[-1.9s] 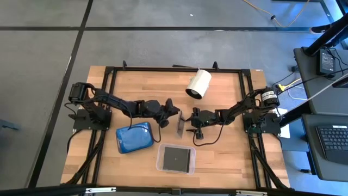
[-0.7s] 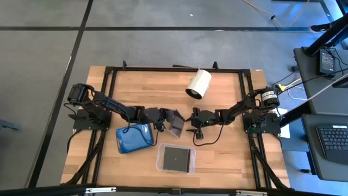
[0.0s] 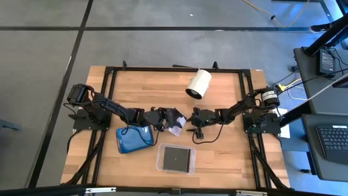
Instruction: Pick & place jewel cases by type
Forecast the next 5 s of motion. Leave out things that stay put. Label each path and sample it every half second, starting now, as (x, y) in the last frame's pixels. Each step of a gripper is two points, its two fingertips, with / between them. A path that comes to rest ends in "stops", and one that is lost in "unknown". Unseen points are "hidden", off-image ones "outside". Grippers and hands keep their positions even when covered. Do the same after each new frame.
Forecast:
slim black jewel case: (176, 123) (178, 121) (180, 126) (180, 134) (179, 139) (176, 149) (161, 155) (159, 151) (164, 147) (166, 146) (167, 145)
robot's left gripper: (175, 110)/(174, 110) (176, 109)/(175, 109) (175, 110)/(175, 110) (176, 123)/(175, 123) (174, 126)/(174, 125) (175, 130)/(175, 130) (169, 141)/(169, 141) (170, 132)/(169, 133) (171, 132)/(170, 133) (173, 128)/(172, 129) (174, 125)/(174, 125)
robot's right gripper: (187, 131)/(186, 122) (195, 133)/(194, 124) (200, 134)/(198, 126) (200, 128)/(199, 122) (196, 127)/(193, 120) (195, 128)/(192, 120) (196, 127)/(193, 119) (187, 132)/(185, 123) (179, 136)/(177, 130) (178, 139)/(175, 134) (177, 138)/(175, 135)

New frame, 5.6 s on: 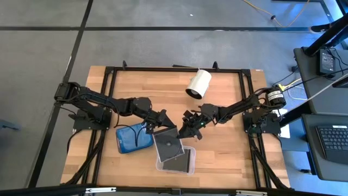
slim black jewel case: (169, 144) (169, 144) (169, 144) (168, 143) (168, 142) (168, 141) (167, 140) (167, 138) (174, 132) (174, 118) (172, 104)
robot's left gripper: (174, 127)/(174, 127) (175, 126)/(174, 126) (175, 126)/(175, 126) (175, 126)/(174, 126) (175, 124)/(174, 125) (176, 118)/(175, 119) (176, 113)/(175, 114) (168, 101)/(168, 104) (149, 105)/(149, 109) (154, 107)/(153, 110) (155, 107)/(154, 110)
robot's right gripper: (177, 138)/(176, 136) (177, 138)/(176, 136) (177, 137)/(176, 136) (177, 137)/(176, 136) (177, 137)/(176, 137) (177, 137)/(176, 137) (177, 137)/(176, 136) (177, 136)/(176, 135) (182, 129)/(181, 128) (182, 109)/(181, 107) (181, 107)/(181, 105)

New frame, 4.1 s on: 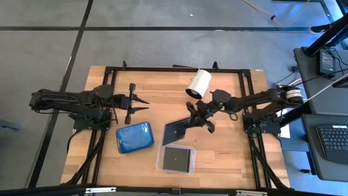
slim black jewel case: (176, 131) (174, 115) (171, 104) (171, 106) (171, 107) (171, 107) (172, 107) (175, 112) (176, 144) (179, 159) (178, 159)
robot's left gripper: (149, 104)/(149, 108) (155, 108)/(154, 112) (155, 107)/(155, 111) (156, 108)/(155, 111) (156, 108)/(156, 110) (157, 108)/(156, 109) (157, 107)/(156, 109) (159, 111)/(159, 113) (163, 136)/(162, 137) (169, 149)/(169, 150) (168, 150)/(168, 151)
robot's right gripper: (185, 128)/(183, 126) (183, 108)/(182, 105) (181, 108)/(181, 105) (180, 108)/(180, 106) (180, 109)/(180, 107) (180, 110)/(179, 107) (183, 111)/(183, 106) (196, 112)/(196, 108) (197, 112)/(197, 108) (199, 114)/(199, 110) (200, 115)/(200, 111)

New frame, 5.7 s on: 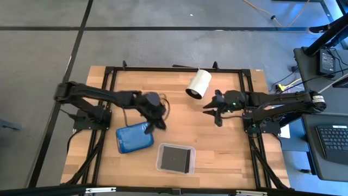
robot's left gripper: (167, 131)/(166, 133) (150, 107)/(150, 109) (141, 97)/(141, 99) (137, 93)/(137, 95) (135, 91)/(135, 93) (132, 93)/(132, 96) stops
robot's right gripper: (202, 112)/(202, 108) (212, 115)/(212, 111) (215, 109)/(215, 105) (218, 105)/(218, 101) (219, 100)/(220, 97) (220, 100)/(221, 96) (218, 105)/(219, 101) stops

